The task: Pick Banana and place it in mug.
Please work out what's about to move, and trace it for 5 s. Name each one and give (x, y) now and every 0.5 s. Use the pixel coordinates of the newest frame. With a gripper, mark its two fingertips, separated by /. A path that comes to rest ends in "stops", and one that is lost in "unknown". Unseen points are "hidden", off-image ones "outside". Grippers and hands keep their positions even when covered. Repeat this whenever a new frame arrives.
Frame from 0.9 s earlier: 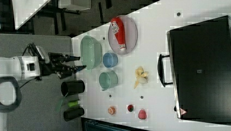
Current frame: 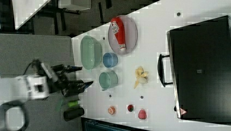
peeled yellow toy banana: (141, 76) (141, 76) (141, 76) (139, 76) (137, 75) (129, 73) (100, 67) (88, 75) (77, 83) (86, 85) (101, 84)
black two-finger gripper: (82, 68)/(93, 82) (110, 73)/(117, 80) (136, 78)/(139, 79) (138, 77)/(141, 78) (138, 75)/(140, 76) (132, 73)/(134, 73) (104, 68)/(107, 68) (91, 75)/(93, 76) (79, 83)/(81, 85) (88, 85)/(91, 87) (100, 85)/(104, 88)

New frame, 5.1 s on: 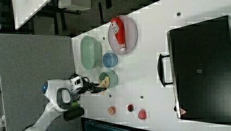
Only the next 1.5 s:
black two-finger gripper: (102, 85)/(106, 89) (89, 79)/(97, 86) (83, 74)/(89, 88) (77, 69)/(81, 90)

